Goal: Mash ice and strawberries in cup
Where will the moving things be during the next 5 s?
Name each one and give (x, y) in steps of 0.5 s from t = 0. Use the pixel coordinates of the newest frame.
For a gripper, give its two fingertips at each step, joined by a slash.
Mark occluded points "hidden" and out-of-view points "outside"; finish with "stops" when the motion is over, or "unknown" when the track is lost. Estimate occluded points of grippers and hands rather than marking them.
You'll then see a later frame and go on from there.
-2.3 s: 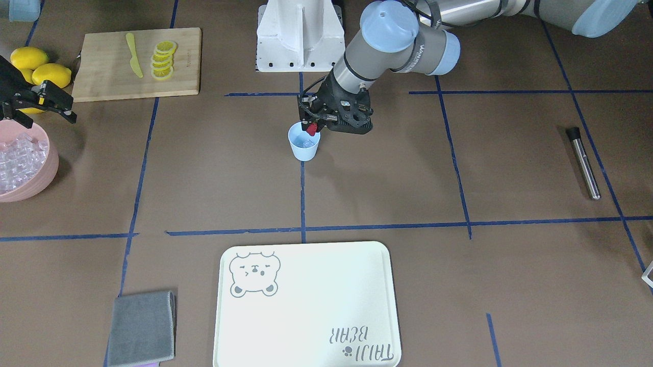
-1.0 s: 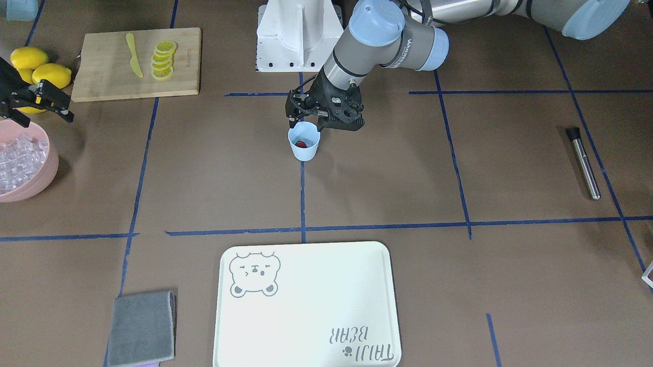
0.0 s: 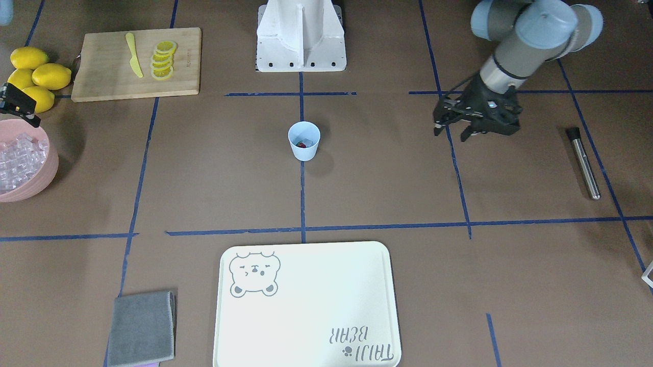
steel muddler with black tip: (584, 163) (584, 163) (584, 163) (584, 163) (584, 163) (584, 163) (584, 163) (579, 161) (553, 149) (527, 137) (454, 118)
robot's left gripper: (459, 140)/(435, 134) (570, 145)/(544, 140) (604, 160)/(579, 157) (605, 170)/(580, 170) (605, 172)/(580, 172) (600, 175)/(575, 174) (595, 174)/(572, 174) (592, 174)/(573, 174) (583, 178)/(572, 177) (552, 166)/(540, 163) (441, 128)/(430, 120)
robot's right gripper: (38, 125)/outside (4, 131)/outside outside outside outside stops

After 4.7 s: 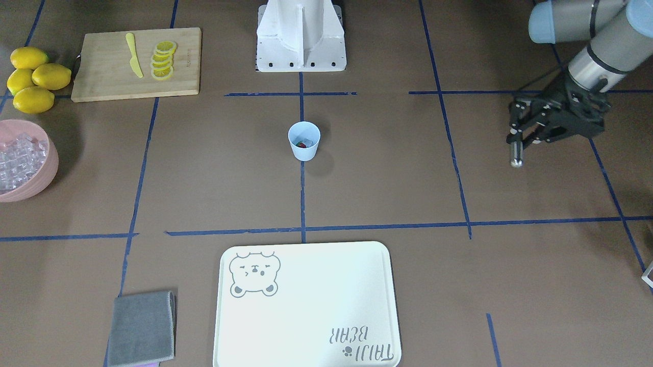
steel muddler with black tip: (516, 133) (412, 108) (328, 95) (298, 110) (297, 113) (295, 116) (294, 116) (291, 114) (292, 115) (300, 121) (334, 130)
robot's left gripper: (520, 150)/(508, 145) (385, 114)/(376, 104) (319, 97)/(309, 87) (295, 112)/(285, 103) (290, 110)/(281, 100) (290, 114)/(282, 105) (294, 124)/(286, 115) (292, 122)/(284, 113) (283, 110)/(275, 101) (292, 118)/(283, 109) (329, 137)/(318, 129)

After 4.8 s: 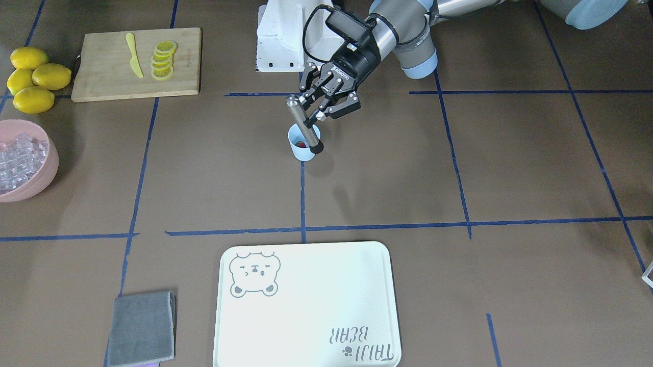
steel muddler with black tip: (305, 124) (399, 142) (492, 160) (573, 174) (580, 165) (588, 157) (593, 152) (592, 154) (591, 157) (588, 159) (585, 160)
robot's left gripper: (311, 130)/(301, 121) (388, 171)/(376, 165) (508, 201)/(495, 197) (590, 180)/(576, 179) (597, 162)/(585, 164) (598, 162)/(587, 163) (599, 163)/(587, 164) (597, 166)/(586, 167) stops

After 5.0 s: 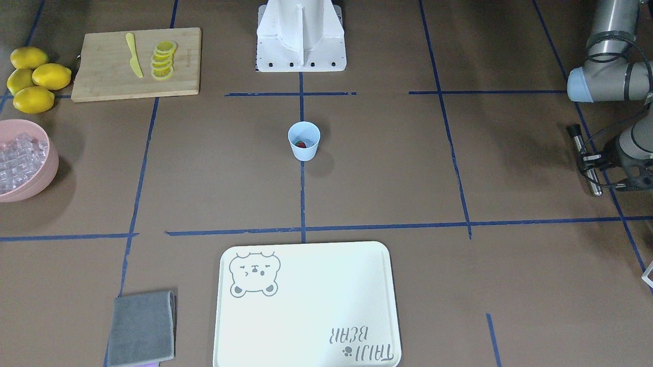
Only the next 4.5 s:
robot's left gripper: (596, 169)/(582, 170) (607, 168)/(574, 169) (625, 151)/(588, 149) outside/(645, 125) outside outside outside stops

